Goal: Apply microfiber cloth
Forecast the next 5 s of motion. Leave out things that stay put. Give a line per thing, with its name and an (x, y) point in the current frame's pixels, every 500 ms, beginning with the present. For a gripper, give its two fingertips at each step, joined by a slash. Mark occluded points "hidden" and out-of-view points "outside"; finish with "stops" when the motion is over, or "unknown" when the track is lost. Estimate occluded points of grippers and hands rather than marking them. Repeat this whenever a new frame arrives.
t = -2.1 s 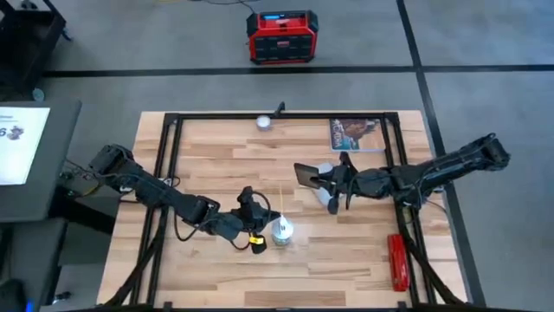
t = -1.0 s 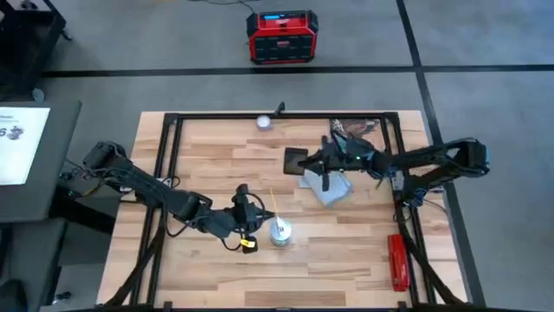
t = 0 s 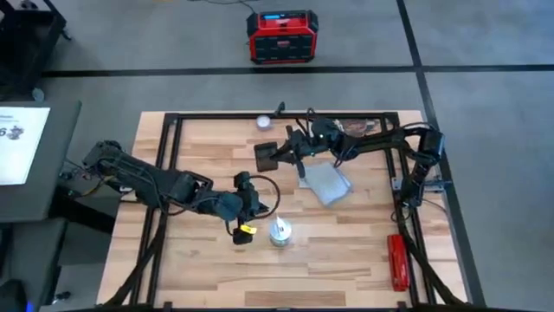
black smartphone: (267, 157) (267, 158) (267, 158) (267, 158) (267, 159) (267, 159) (275, 156) (282, 153) (290, 149) (294, 146) (297, 143)
left gripper: (268, 208)/(268, 211) (274, 212)/(273, 215) (276, 216)/(274, 218) (277, 219)/(276, 221) stops
right gripper: (269, 157)/(271, 159) (270, 157)/(272, 159) (270, 157)/(272, 160) (270, 158)/(272, 161) (270, 159)/(272, 161) (271, 159)/(273, 162) (278, 156)/(280, 159) (285, 153)/(287, 156) (293, 150)/(294, 153) (296, 148)/(298, 150) (300, 146)/(302, 148)

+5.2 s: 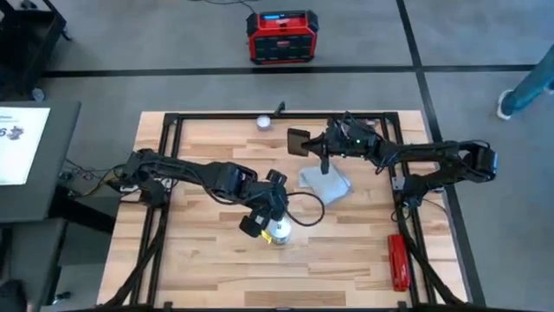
black smartphone: (299, 142) (298, 143) (298, 145) (298, 146) (297, 153) stops
right gripper: (301, 145)/(303, 147) (301, 146)/(303, 148) (300, 146)/(302, 149) (299, 149)/(301, 152) (299, 155)/(301, 158) stops

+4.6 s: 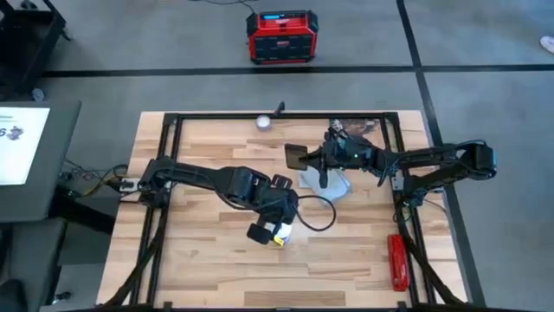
black smartphone: (296, 157) (297, 157) (297, 157) (299, 155) (308, 151) (328, 148) (340, 147) (343, 148) (345, 149) stops
left gripper: (285, 218)/(282, 221) (285, 218)/(282, 221) (285, 218)/(282, 221) (287, 214)/(284, 217) (290, 206)/(287, 209) (302, 187)/(296, 195) (312, 176)/(303, 187) (318, 175)/(306, 188) (323, 174)/(310, 190) (327, 174)/(318, 185) (329, 173)/(328, 176)
right gripper: (299, 159)/(300, 161) (299, 159)/(301, 161) (299, 159)/(301, 161) (300, 157)/(302, 159) (310, 152)/(312, 154) (329, 150)/(331, 153) (342, 149)/(344, 152) (345, 150)/(346, 153) stops

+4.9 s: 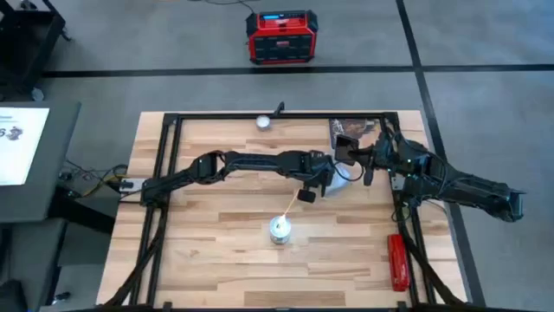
gray microfiber cloth: (330, 178) (341, 172) (344, 168) (342, 163) (342, 164) (344, 168) (344, 168) (344, 167) (343, 153) (341, 136) (344, 138)
left gripper: (328, 174)/(326, 178) (335, 166)/(334, 170) (337, 159)/(336, 162) (338, 151)/(337, 155) (340, 152)/(340, 155) (345, 156)/(345, 160) (347, 157)/(347, 161) (346, 155)/(346, 159) (339, 146)/(339, 149) (331, 136)/(332, 139) (335, 138)/(336, 141)

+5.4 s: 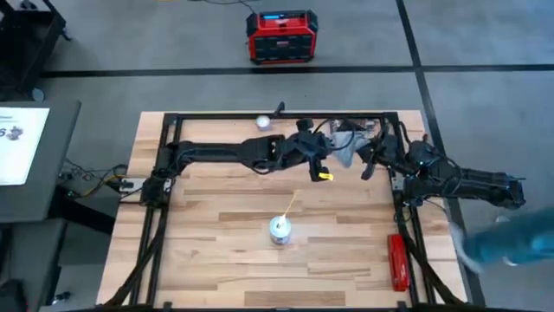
black smartphone: (350, 136) (351, 136) (350, 141) (347, 144) (344, 146) (343, 149) stops
gray microfiber cloth: (348, 146) (348, 153) (347, 140) (337, 141) (306, 150) (265, 172) (248, 185) (243, 188) (239, 189) (230, 190) (232, 202)
left gripper: (339, 142)/(340, 146) (340, 150)/(341, 153) (335, 133)/(336, 137) (322, 134)/(323, 138) (293, 140)/(293, 143) (254, 162)/(254, 166) (239, 176)/(239, 179) (233, 178)/(233, 181) (228, 178)/(228, 181) (217, 176)/(217, 181) (217, 172)/(213, 186)
right gripper: (351, 141)/(352, 144) (352, 140)/(354, 143) (351, 145)/(352, 147) (348, 147)/(349, 150) (346, 149)/(347, 151) (345, 152)/(346, 154) stops

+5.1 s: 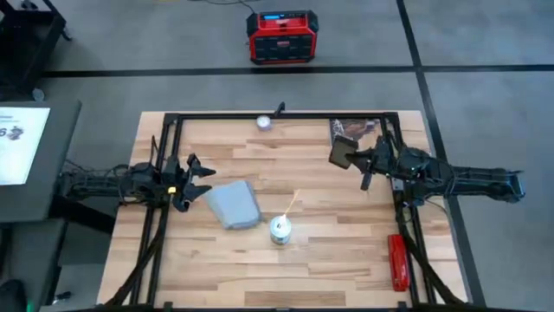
black smartphone: (344, 153) (344, 161) (338, 174) (337, 182) (336, 192) (336, 199) stops
right gripper: (345, 155)/(346, 158) (346, 164)/(347, 166) (341, 176)/(342, 179) (341, 182)/(342, 185) (339, 181)/(340, 192) (337, 180)/(339, 197) (340, 178)/(341, 190) (342, 177)/(343, 182) (344, 174)/(345, 176) (344, 170)/(345, 172) (345, 169)/(345, 171)

